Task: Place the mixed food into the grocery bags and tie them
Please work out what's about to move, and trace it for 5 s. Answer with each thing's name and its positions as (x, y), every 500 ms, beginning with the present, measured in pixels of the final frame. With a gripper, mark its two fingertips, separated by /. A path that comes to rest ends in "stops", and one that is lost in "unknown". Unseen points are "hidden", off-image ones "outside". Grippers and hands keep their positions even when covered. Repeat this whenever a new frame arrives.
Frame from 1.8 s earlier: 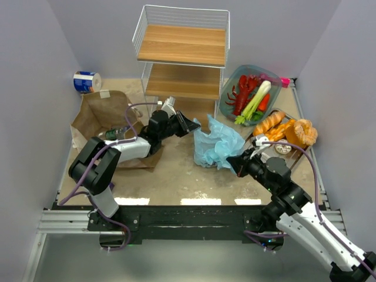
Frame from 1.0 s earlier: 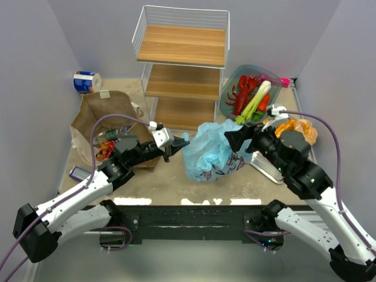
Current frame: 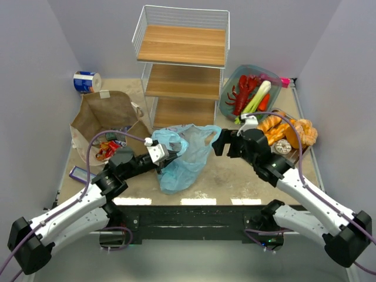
light blue plastic bag: (184, 155) (181, 156) (182, 156) (195, 155) (196, 160) (196, 162) (195, 162) (194, 162) (194, 162) (194, 162) (191, 162)
celery stalk: (254, 103) (254, 103) (254, 103) (254, 103) (254, 103) (254, 103) (254, 103) (254, 103) (254, 103) (255, 99) (259, 79)
orange carrot: (263, 104) (263, 104) (263, 104) (263, 104) (263, 104) (263, 104) hidden hidden hidden hidden (254, 120)
robot's left gripper: (181, 153)/(181, 153) (178, 156)/(178, 156) (173, 152)/(173, 152) (165, 142)/(165, 142) (173, 148)/(173, 148) stops
robot's right gripper: (213, 144)/(231, 143) (207, 139)/(224, 140) (214, 133)/(215, 133) (237, 130)/(238, 130) (238, 125)/(256, 128) (257, 121)/(270, 126) (251, 101)/(262, 107) (247, 101)/(258, 108) (244, 113)/(252, 118) (251, 104)/(252, 105) (252, 97)/(254, 97)

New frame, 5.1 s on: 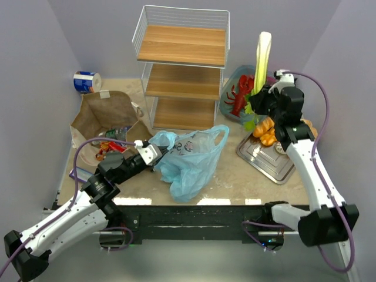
light blue plastic bag: (190, 162) (190, 163) (189, 163) (187, 164) (177, 169) (169, 174) (163, 176) (163, 178) (163, 184) (168, 186) (166, 179)
celery stalk: (259, 76) (258, 70) (249, 75) (215, 98) (189, 125) (180, 146) (188, 158) (188, 167) (184, 180) (182, 183) (187, 175)
orange carrot: (254, 120) (238, 143) (229, 150) stops
robot's left gripper: (171, 147)/(171, 147) (170, 147)/(170, 147) (170, 147)/(170, 147) (170, 147)/(170, 147) (168, 146)/(168, 146) (161, 140)/(161, 140) (152, 134)/(152, 134) (153, 134)/(153, 134) (165, 140)/(165, 140) (177, 138)/(177, 138) (181, 133)/(181, 133)
robot's right gripper: (251, 98)/(254, 98) (252, 92)/(255, 92) (246, 99)/(248, 98) (213, 120)/(214, 118) (189, 136)/(190, 134) (187, 167)/(188, 164) (194, 178)/(195, 176) (196, 189)/(197, 187) (192, 197)/(193, 195) (194, 201)/(194, 200) (197, 192)/(198, 190)

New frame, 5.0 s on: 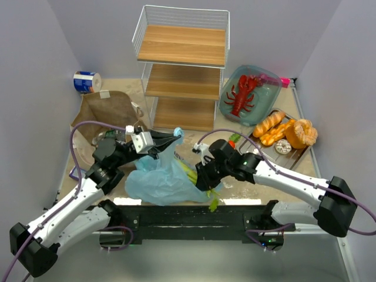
light blue plastic bag: (166, 178) (173, 151) (174, 149) (178, 142) (177, 173) (177, 173) (176, 172) (178, 169) (182, 162) (186, 158) (177, 174)
celery stalk: (187, 174) (188, 147) (187, 145) (181, 142) (178, 183) (179, 183) (179, 182) (180, 176) (182, 162) (192, 163) (188, 177)
robot's left gripper: (180, 135)/(180, 135) (177, 152)/(177, 152) (174, 157)/(174, 157) (171, 156)/(171, 156) (165, 146)/(165, 146) (168, 144)/(168, 144) (169, 141)/(169, 141) (170, 135)/(170, 135) (163, 112)/(163, 112) (167, 121)/(167, 121) (169, 137)/(169, 137)
robot's right gripper: (196, 189)/(198, 187) (197, 159)/(199, 158) (195, 160)/(197, 159) (189, 149)/(201, 143) (204, 137)/(222, 131) (210, 174)/(224, 172) (205, 193)/(217, 193) (200, 177)/(200, 177) (201, 136)/(201, 136) (201, 143)/(204, 141) (203, 157)/(205, 156)

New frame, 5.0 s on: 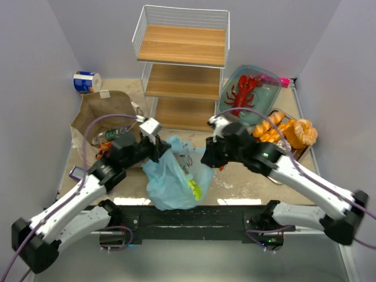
light blue plastic bag: (177, 175) (183, 170) (184, 168) (187, 162) (188, 158) (187, 163) stops
celery stalk: (188, 177) (189, 188) (187, 180) (185, 166) (183, 156) (183, 159) stops
orange carrot: (229, 150) (229, 150) (229, 150) (229, 150) (229, 150) (229, 150) (229, 150) (234, 135) (229, 120) (208, 139) (190, 155)
robot's left gripper: (170, 143)/(170, 143) (161, 127)/(161, 127) (168, 118)/(168, 118) (166, 145)/(166, 145) (152, 138)/(152, 138) (153, 139)/(153, 139) (154, 140)/(154, 140) (155, 140)/(155, 140) stops
robot's right gripper: (202, 161)/(204, 160) (215, 143)/(219, 140) (212, 133)/(212, 133) (211, 150)/(212, 150) (226, 118)/(244, 114) (229, 141)/(239, 142) (224, 150)/(233, 152) (229, 147)/(231, 148) (204, 115)/(207, 112) (191, 139)/(195, 135) (194, 135)/(210, 120)

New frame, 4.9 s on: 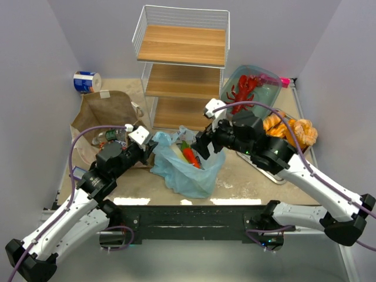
red toy lobster: (242, 95) (242, 95) (242, 95) (242, 95) (242, 93) (245, 84) (244, 93) (245, 95) (250, 93) (233, 96) (189, 109)
robot's right gripper: (192, 144)/(206, 128) (234, 89)/(252, 91) (230, 92)/(246, 96) (233, 95)/(247, 99) (237, 96)/(245, 99) (246, 76)/(255, 79) (247, 77)/(256, 79) (240, 105)/(246, 109) (245, 100)/(249, 105) (242, 86)/(249, 82) (191, 120)/(195, 111)

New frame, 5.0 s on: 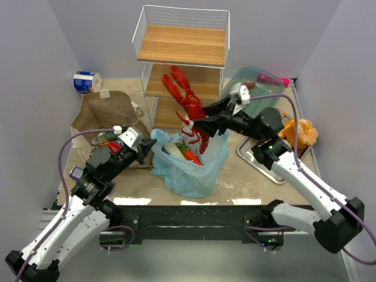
light blue plastic bag: (189, 162) (188, 164) (186, 167) (184, 173) (182, 176) (181, 179) (181, 182) (186, 181) stops
red toy lobster: (189, 107) (188, 128) (186, 149) (184, 159) (183, 164) (184, 172) (185, 176) (191, 175) stops
robot's right gripper: (193, 119)/(197, 109) (189, 139)/(194, 131) (192, 164)/(196, 155) (189, 182)/(193, 172) (190, 180)/(195, 171) (188, 191)/(193, 182) (181, 188)/(187, 181) (184, 174)/(198, 160) (242, 116)/(258, 120) (275, 137)/(285, 143) (279, 146)/(287, 149)

